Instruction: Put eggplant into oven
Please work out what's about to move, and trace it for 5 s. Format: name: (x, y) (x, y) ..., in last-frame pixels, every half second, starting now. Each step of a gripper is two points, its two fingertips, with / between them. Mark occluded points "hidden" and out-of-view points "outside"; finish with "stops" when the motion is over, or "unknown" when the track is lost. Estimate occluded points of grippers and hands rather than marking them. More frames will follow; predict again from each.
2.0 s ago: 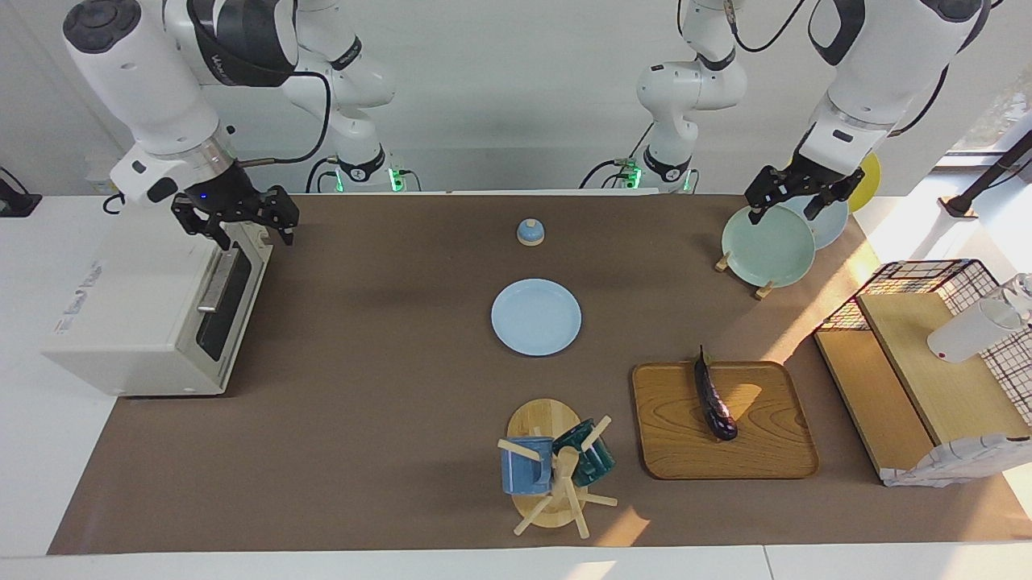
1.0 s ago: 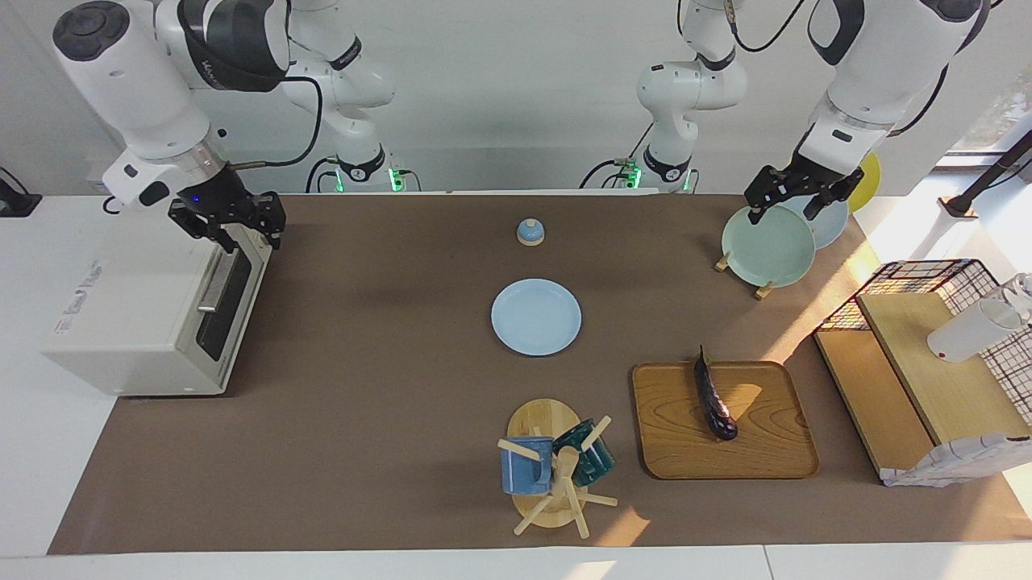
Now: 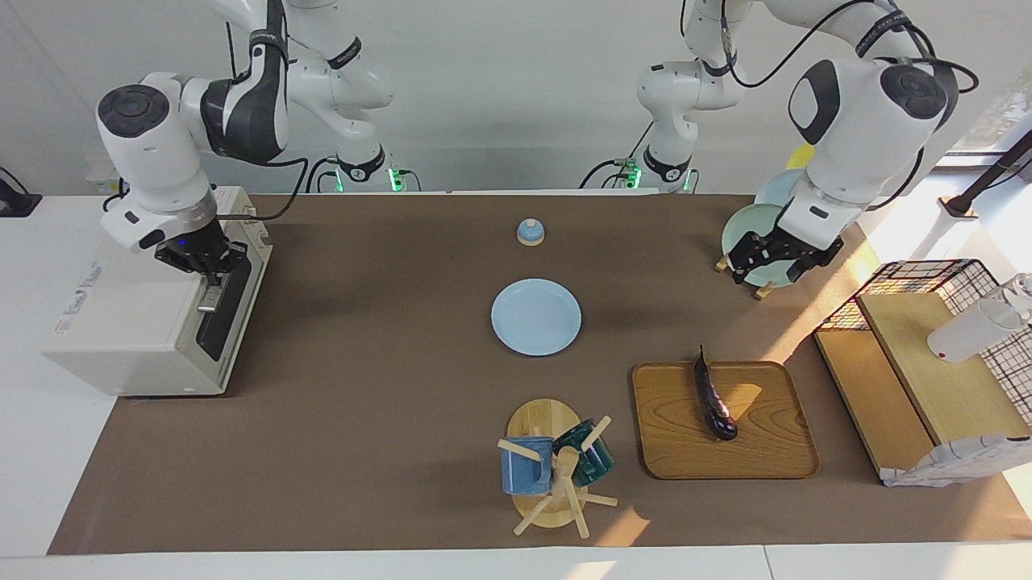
dark purple eggplant: (714, 401) (714, 401) (714, 401) (714, 401) (714, 401) (715, 400) (719, 379) (684, 348) (585, 299) (545, 294) (537, 305)
oven door with glass window: (227, 306) (231, 306) (247, 308) (271, 321) (276, 324) stops
robot's left gripper: (742, 277)/(792, 274) (726, 342)/(774, 342) (691, 375)/(737, 377) (691, 385)/(736, 388) (689, 391)/(733, 394) (705, 393)/(719, 394) (708, 365)/(722, 366) (656, 321)/(671, 322) (570, 288)/(584, 288) (535, 288)/(548, 289) (521, 299)/(534, 300)
robot's right gripper: (215, 282)/(215, 282) (226, 287)/(226, 287) (280, 303)/(280, 303) (315, 324)/(316, 324) (322, 331)/(323, 331) (326, 333)/(327, 333) (350, 329)/(351, 329) (343, 319)/(375, 318) (334, 305)/(381, 305) stops

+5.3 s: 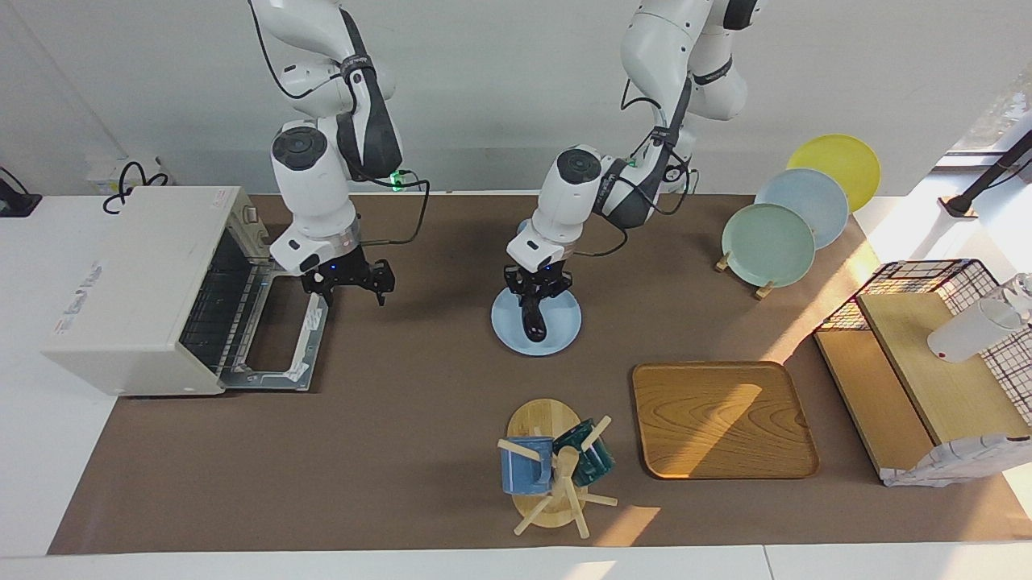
dark purple eggplant: (532, 311) (531, 312) (527, 317) (527, 317) (528, 318) (529, 319) (520, 324) (483, 328) (385, 330) (288, 332) (222, 309)
light blue plate: (535, 317) (535, 317) (535, 317) (535, 317) (535, 317) (535, 317) (527, 323) (491, 327) (394, 328) (298, 329) (246, 304)
robot's left gripper: (521, 307)/(533, 308) (519, 307)/(536, 309) (555, 297)/(600, 300) (705, 277)/(755, 278) (713, 239)/(764, 241) (724, 231)/(776, 231) (734, 227)/(788, 227) (736, 231)/(790, 231) stops
robot's right gripper: (332, 305)/(379, 304) (331, 304)/(379, 304) (332, 304)/(379, 303) (427, 304)/(477, 299) (540, 326)/(584, 325) (552, 330)/(589, 328) (556, 333)/(582, 332) (551, 327)/(552, 327) (455, 334)/(456, 334) (337, 317)/(338, 317) (299, 285)/(300, 285)

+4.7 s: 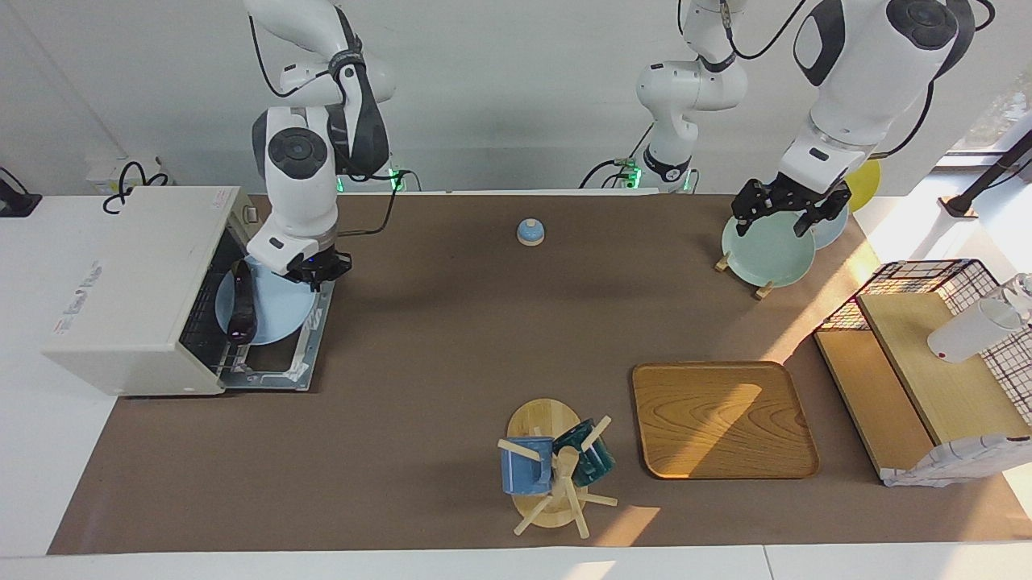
dark purple eggplant: (242, 304) (203, 314) (205, 306) (206, 305) (213, 302) (234, 294) (231, 296) (229, 297) (222, 298) hidden hidden
light blue plate: (264, 301) (227, 306) (227, 300) (227, 298) (228, 298) (231, 296) (231, 296) (230, 296) (224, 296) (209, 296) (194, 296)
oven door with glass window: (281, 325) (281, 325) (281, 325) (281, 325) (281, 325) (281, 325) (281, 325) (280, 325) (272, 322) (252, 315) (231, 307)
robot's right gripper: (316, 293)/(318, 293) (274, 294)/(275, 294) (275, 291)/(276, 291) (273, 289)/(276, 289) (260, 290)/(288, 286) (352, 312)/(353, 312) (340, 322)/(341, 322) (328, 322)/(329, 322) (320, 315)/(320, 315) (250, 288)/(251, 288) (220, 282)/(223, 282)

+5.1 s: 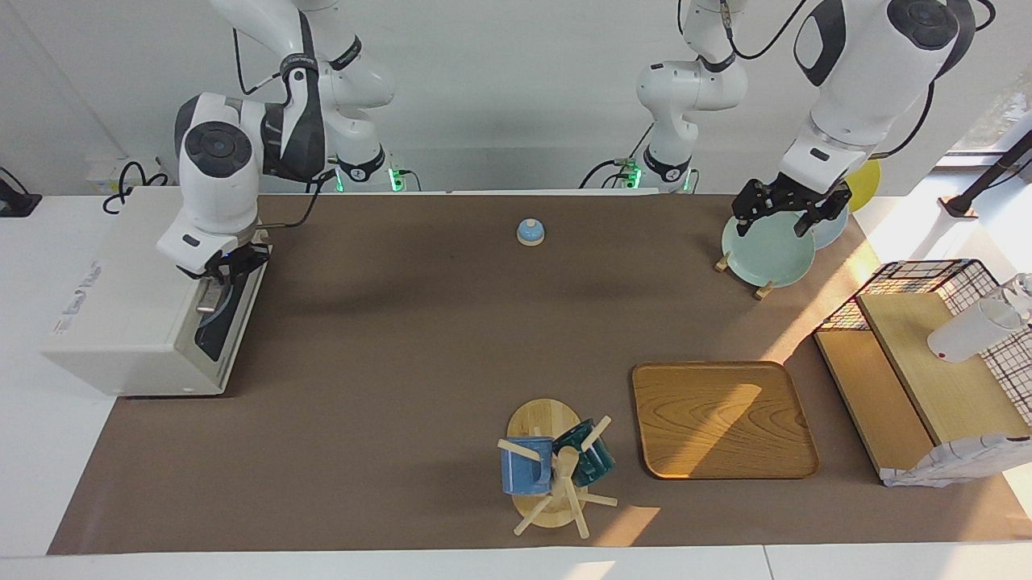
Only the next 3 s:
robot's right gripper: (219, 282)/(226, 281) (193, 253)/(247, 251) (209, 252)/(267, 247) (224, 250)/(282, 246) (227, 247)/(286, 243) (224, 243)/(283, 240) (225, 239)/(285, 235)

